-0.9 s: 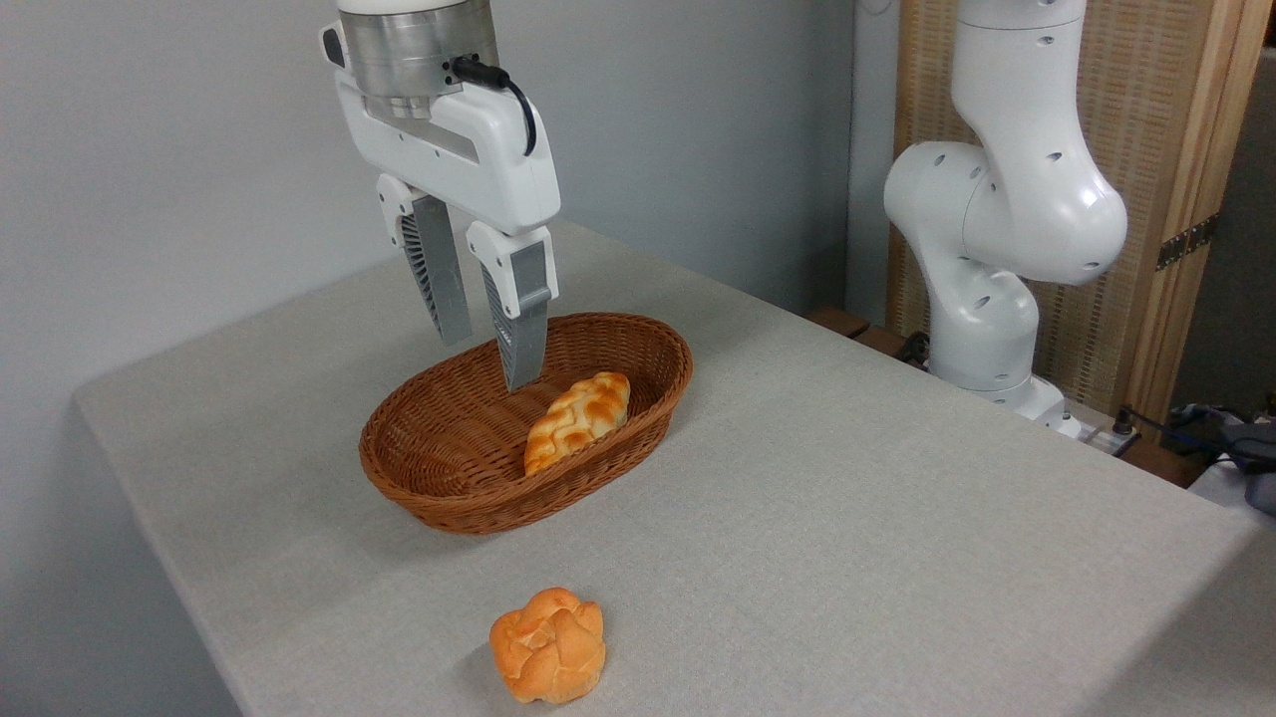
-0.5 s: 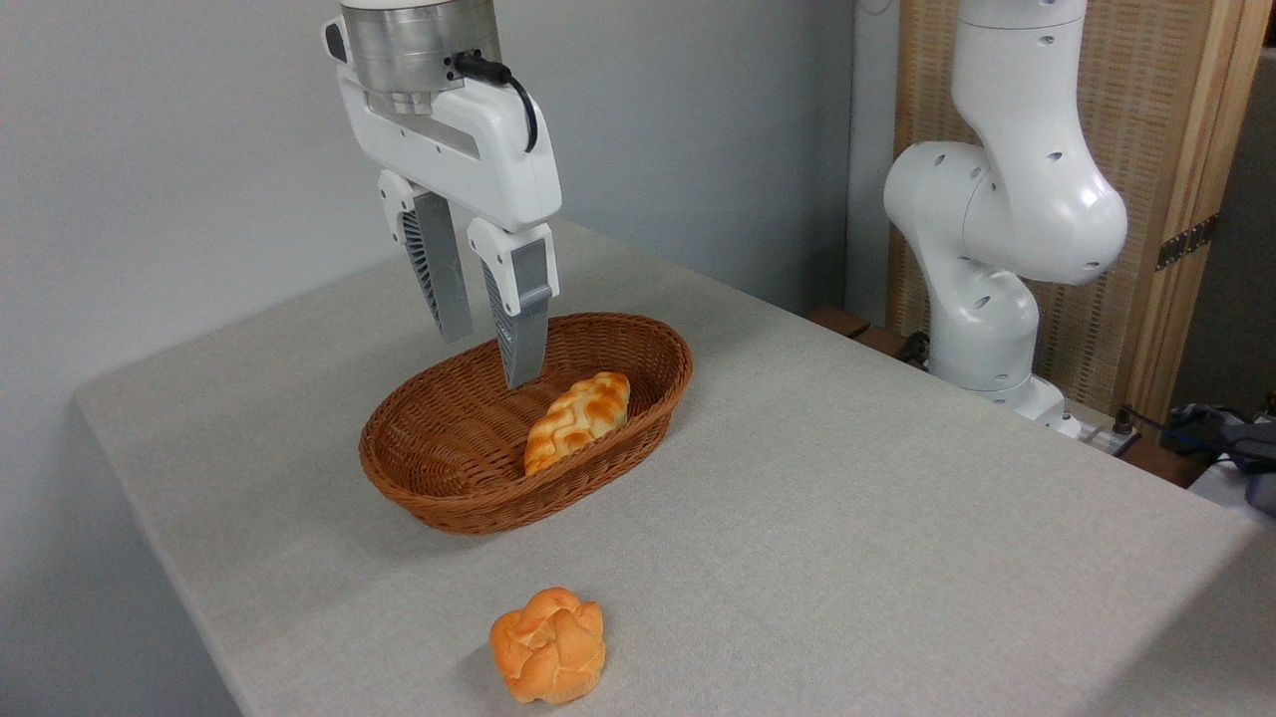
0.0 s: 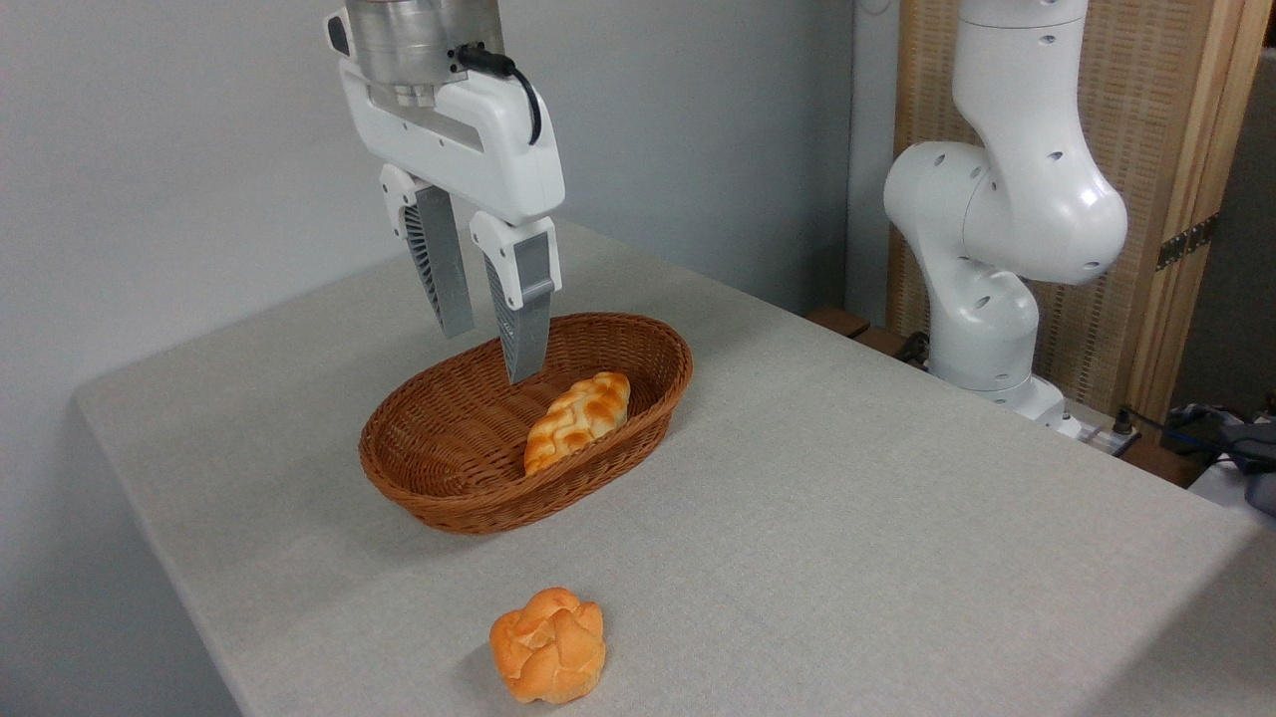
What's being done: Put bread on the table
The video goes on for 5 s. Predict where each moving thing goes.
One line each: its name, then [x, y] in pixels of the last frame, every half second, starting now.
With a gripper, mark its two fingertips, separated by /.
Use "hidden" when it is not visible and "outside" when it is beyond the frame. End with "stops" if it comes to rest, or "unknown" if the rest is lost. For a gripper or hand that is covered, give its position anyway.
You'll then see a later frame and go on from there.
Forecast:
long braided bread: [578, 424] [578, 424] [578, 424] [578, 424] [578, 425] [578, 426] [563, 395] [560, 375] [594, 389] [659, 431] [724, 472]
robot gripper: [457, 337]/[524, 380] [492, 321]/[546, 368] [524, 365]/[568, 410] [556, 410]/[590, 452] [563, 419]/[587, 449] [570, 428]/[584, 446] [551, 391]/[564, 409] [546, 367]/[558, 385] [579, 381]/[592, 400] [642, 423]/[658, 443] [704, 464]/[724, 486]

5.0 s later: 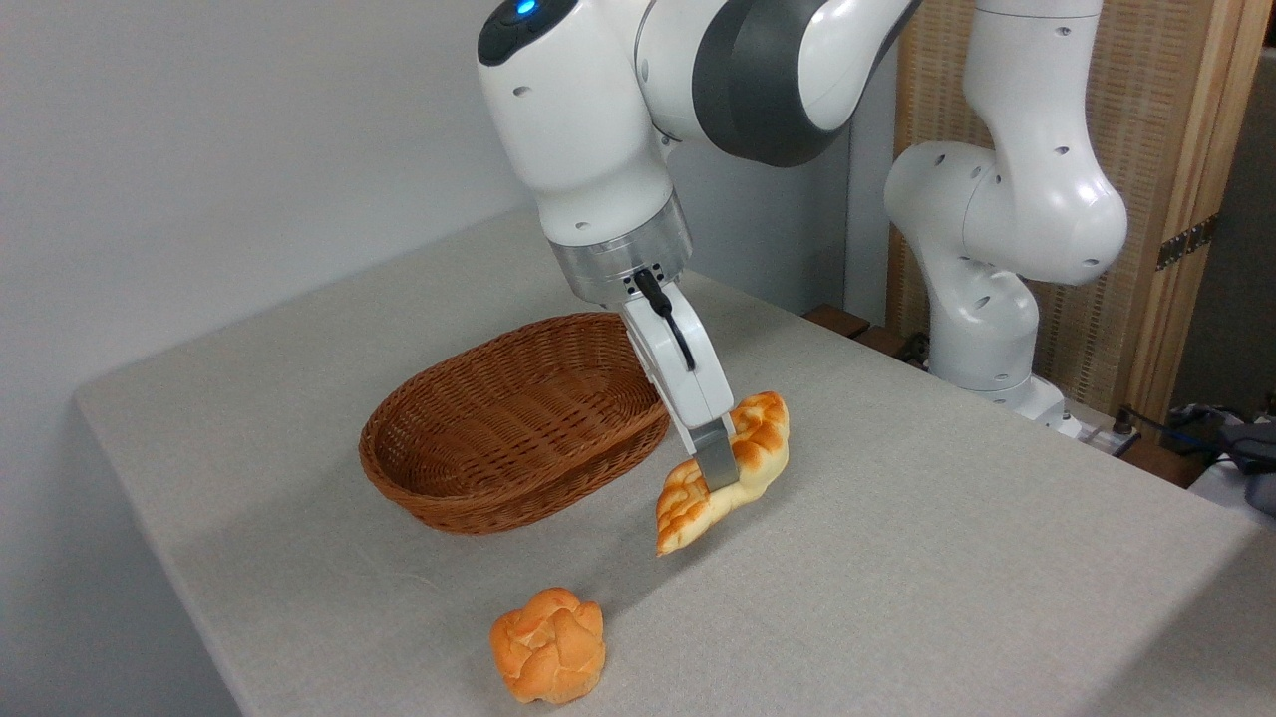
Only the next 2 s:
long braided bread: [724, 472] [782, 542] [764, 552] stops
robot gripper: [704, 464]/[724, 486] [684, 446]/[732, 502] [552, 349]/[618, 396] [459, 300]/[530, 343] [445, 296]/[514, 339]

